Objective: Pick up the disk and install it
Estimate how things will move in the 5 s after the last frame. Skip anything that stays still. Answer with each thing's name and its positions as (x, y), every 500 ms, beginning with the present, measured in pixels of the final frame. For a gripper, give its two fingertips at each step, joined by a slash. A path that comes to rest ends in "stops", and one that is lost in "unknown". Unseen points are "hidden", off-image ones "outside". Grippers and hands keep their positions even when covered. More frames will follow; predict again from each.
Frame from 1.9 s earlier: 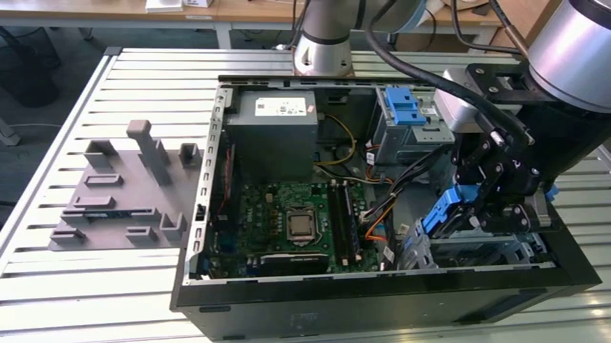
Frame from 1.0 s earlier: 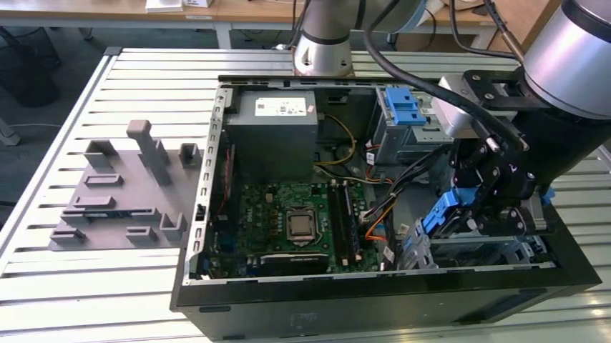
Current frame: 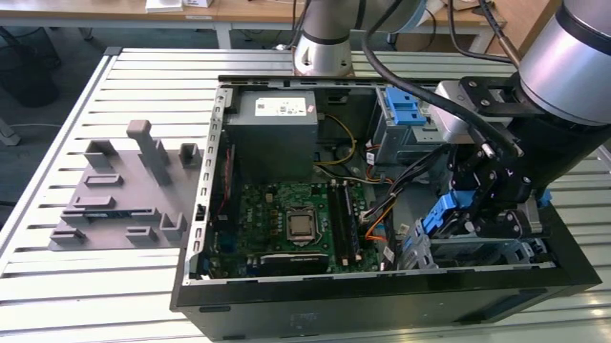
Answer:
hard disk in blue caddy: (473, 219) (471, 220) (470, 222) (456, 236) (451, 242) stops
black robot gripper: (450, 212)/(453, 223) (448, 214)/(451, 224) (446, 215)/(450, 226) (442, 209)/(452, 234) (441, 207)/(453, 237) (441, 208)/(453, 236) (443, 213)/(450, 230) (445, 219)/(447, 224) stops

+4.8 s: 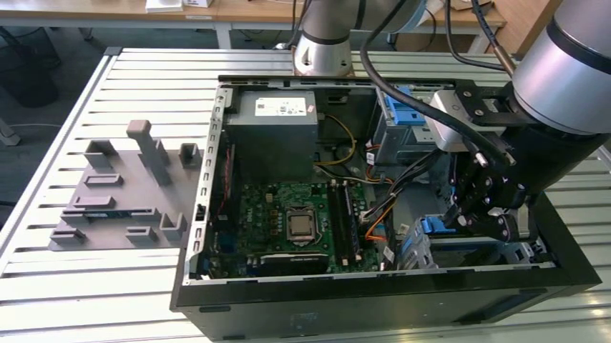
black robot gripper: (445, 219)/(447, 224) (447, 219)/(449, 224) (449, 219)/(451, 223) (451, 215)/(453, 220) (454, 212)/(456, 217) (458, 211)/(460, 215) (467, 211)/(469, 215) (475, 210)/(477, 214) (481, 208)/(483, 213) (481, 203)/(483, 208) (481, 199)/(483, 204)

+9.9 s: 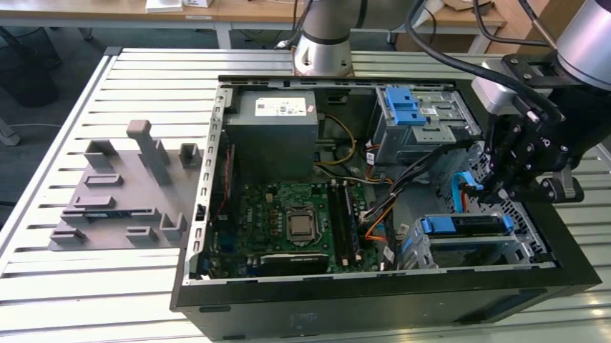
black robot gripper: (476, 194)/(478, 199) (478, 197)/(479, 201) (479, 199)/(481, 204) (480, 201)/(482, 206) (481, 203)/(483, 208) (481, 204)/(483, 209) (481, 204)/(482, 209) (480, 205)/(482, 210) stops

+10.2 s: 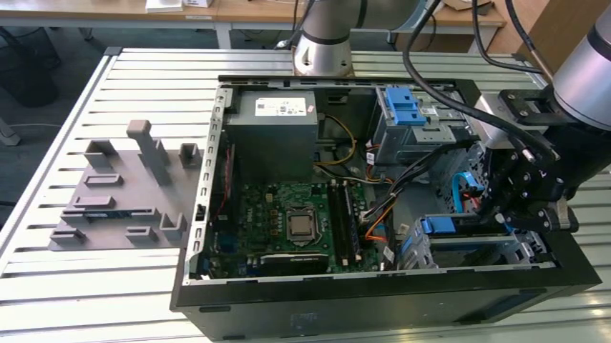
black robot gripper: (479, 217)/(481, 222) (480, 215)/(482, 220) (482, 213)/(483, 217) (483, 210)/(485, 215) (484, 208)/(486, 213) (484, 208)/(486, 212) (484, 208)/(486, 212) (486, 204)/(488, 209) (487, 201)/(489, 206) (484, 200)/(486, 204) (479, 199)/(481, 203)

